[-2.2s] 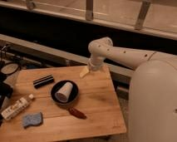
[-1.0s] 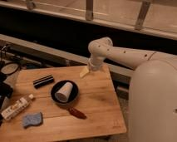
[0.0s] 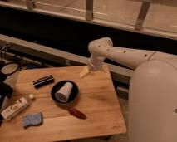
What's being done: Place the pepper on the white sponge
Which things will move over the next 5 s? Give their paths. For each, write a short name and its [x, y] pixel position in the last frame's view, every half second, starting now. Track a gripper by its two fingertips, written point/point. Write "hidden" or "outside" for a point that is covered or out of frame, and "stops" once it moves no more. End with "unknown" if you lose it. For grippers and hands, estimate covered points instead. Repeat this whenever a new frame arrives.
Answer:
robot's right gripper: [81, 80]/[100, 73] [81, 80]/[100, 73] [81, 80]/[100, 73] [81, 80]/[100, 73] [79, 80]/[98, 72] [77, 80]/[95, 71] [75, 80]/[93, 71] [74, 81]/[92, 71] [73, 82]/[90, 72] [71, 83]/[88, 72] [69, 84]/[86, 72]

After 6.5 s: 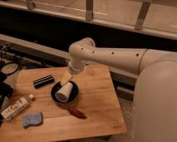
robot's right gripper: [63, 86]/[79, 72] [64, 89]/[80, 75] [71, 99]/[88, 85] [68, 99]/[84, 84] [67, 98]/[83, 83] [67, 99]/[82, 83] [67, 109]/[82, 94] [65, 112]/[80, 97] [64, 112]/[79, 96] [63, 112]/[78, 95] [62, 112]/[76, 95]

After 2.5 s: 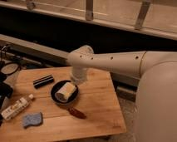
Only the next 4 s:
robot's right gripper: [67, 99]/[82, 83] [67, 109]/[82, 94] [65, 112]/[80, 97] [64, 112]/[79, 96] [63, 112]/[78, 95] [62, 112]/[76, 95] [62, 117]/[77, 100] [66, 122]/[81, 105] [62, 121]/[77, 103]

